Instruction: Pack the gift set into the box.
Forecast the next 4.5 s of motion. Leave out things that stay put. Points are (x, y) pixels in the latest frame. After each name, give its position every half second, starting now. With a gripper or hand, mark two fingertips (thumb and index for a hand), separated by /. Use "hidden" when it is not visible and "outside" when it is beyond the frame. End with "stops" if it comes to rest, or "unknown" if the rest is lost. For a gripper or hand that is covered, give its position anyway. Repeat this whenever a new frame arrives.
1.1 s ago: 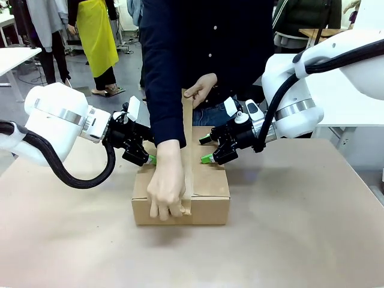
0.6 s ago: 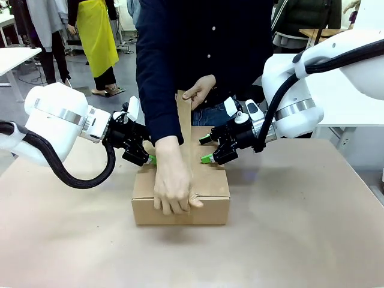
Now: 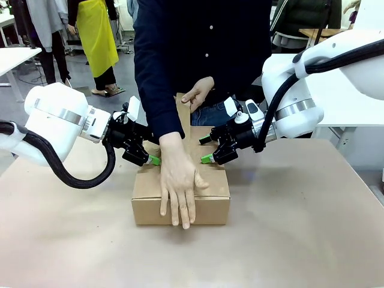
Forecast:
brown packing tape strip: (182, 155) (182, 157) (182, 158) (182, 159) (182, 160) (182, 161) stops
hand on the left: (208, 185)/(192, 222) (205, 162)/(191, 194) (204, 145)/(189, 177) (202, 127)/(189, 157) (196, 110)/(188, 139) outside outside outside outside outside
hand on the right: (182, 101)/(188, 110) (180, 108)/(187, 115) (179, 112)/(187, 118) (182, 115)/(188, 121) (188, 119)/(191, 125) (194, 121)/(198, 129) (199, 124)/(205, 133) (205, 127)/(211, 137) (207, 127)/(213, 138) (209, 127)/(214, 140)
robot's left gripper: (160, 163)/(162, 143) (160, 163)/(162, 143) (160, 163)/(162, 143) (160, 163)/(162, 143) (160, 163)/(162, 143) (160, 163)/(162, 143) (160, 163)/(162, 143) (161, 163)/(162, 143) (127, 132)/(136, 109) (35, 120)/(38, 102)
robot's right gripper: (200, 143)/(201, 160) (200, 143)/(201, 160) (200, 143)/(201, 160) (200, 143)/(201, 160) (200, 143)/(201, 160) (200, 143)/(201, 160) (200, 143)/(201, 160) (200, 143)/(201, 160) (226, 100)/(228, 113) (300, 100)/(302, 109)

